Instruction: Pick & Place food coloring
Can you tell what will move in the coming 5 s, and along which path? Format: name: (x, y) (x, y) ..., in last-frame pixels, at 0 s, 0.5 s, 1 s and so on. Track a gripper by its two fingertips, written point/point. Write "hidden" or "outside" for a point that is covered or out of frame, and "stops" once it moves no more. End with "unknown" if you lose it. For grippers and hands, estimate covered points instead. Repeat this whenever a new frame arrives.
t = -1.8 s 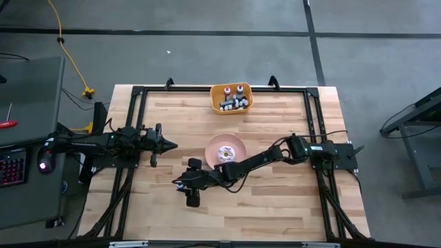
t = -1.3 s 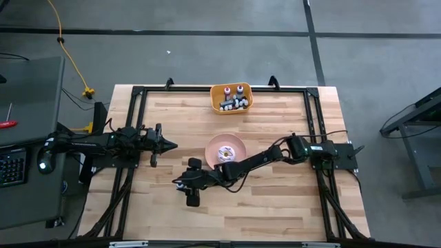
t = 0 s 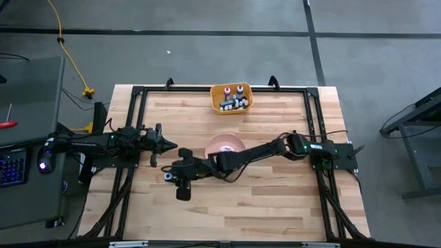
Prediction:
blue-capped food coloring bottle: (170, 178) (166, 173) (166, 164) (166, 131) (167, 104) hidden hidden hidden hidden hidden hidden
right gripper: (165, 181)/(166, 172) (163, 176)/(163, 167) (163, 167)/(163, 158) (164, 134)/(165, 125) (169, 106)/(170, 97) (188, 97)/(191, 89) (208, 88)/(212, 80) (216, 92)/(220, 84) (218, 96)/(220, 89) (218, 100)/(221, 92) (218, 101)/(221, 94)

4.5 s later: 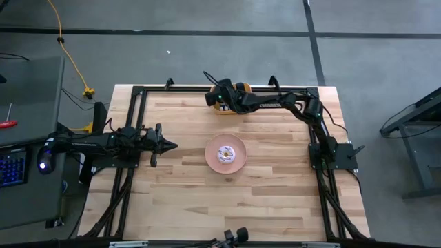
right gripper: (218, 100)/(221, 92) (218, 101)/(221, 94) (218, 103)/(222, 93) (218, 103)/(222, 92) (219, 105)/(224, 92) (224, 109)/(229, 97) (245, 124)/(247, 117) (262, 136)/(262, 134) (265, 136)/(265, 134) (268, 136)/(268, 134) (270, 139)/(270, 137)

